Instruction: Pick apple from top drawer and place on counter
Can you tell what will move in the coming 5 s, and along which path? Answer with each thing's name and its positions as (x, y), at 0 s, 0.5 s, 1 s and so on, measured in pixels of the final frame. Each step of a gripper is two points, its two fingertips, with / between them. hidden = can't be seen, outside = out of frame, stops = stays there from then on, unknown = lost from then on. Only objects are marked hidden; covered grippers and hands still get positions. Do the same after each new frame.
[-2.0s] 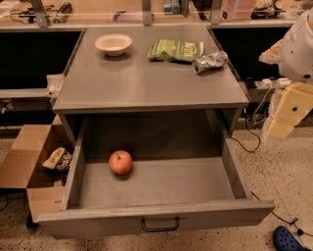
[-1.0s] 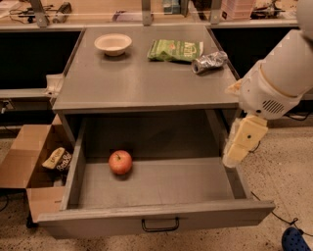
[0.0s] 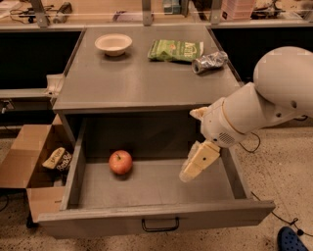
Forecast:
robot gripper: (184, 179)/(190, 113) (175, 180)/(184, 116) (164, 181)/(175, 122) (150, 183)/(164, 127) (134, 185)/(150, 131) (132, 185)/(147, 132) (126, 187)/(138, 135) (121, 187)/(134, 137) (116, 188)/(131, 138) (113, 176)/(121, 146) (113, 172)/(120, 147)

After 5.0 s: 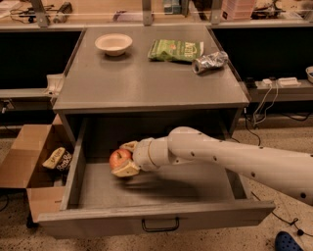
red apple: (121, 161) (140, 144) (156, 130) (162, 119) (173, 102) (178, 88) (182, 75) (178, 72) (175, 74) (172, 75) (171, 75)
robot gripper: (113, 172)/(120, 147) (133, 156)/(139, 130) (148, 142)/(153, 115) (154, 131)/(160, 104) (164, 113)/(172, 88) (167, 97)/(178, 75) (170, 81)/(184, 62) (166, 79)/(180, 61) (164, 80)/(177, 62) (161, 81)/(175, 63) (160, 84)/(176, 61)

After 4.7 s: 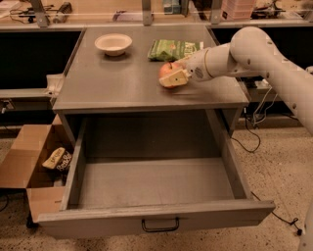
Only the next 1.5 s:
robot gripper: (160, 81)/(174, 63) (160, 85)/(177, 60) (160, 88)/(180, 57) (160, 91)/(182, 55)

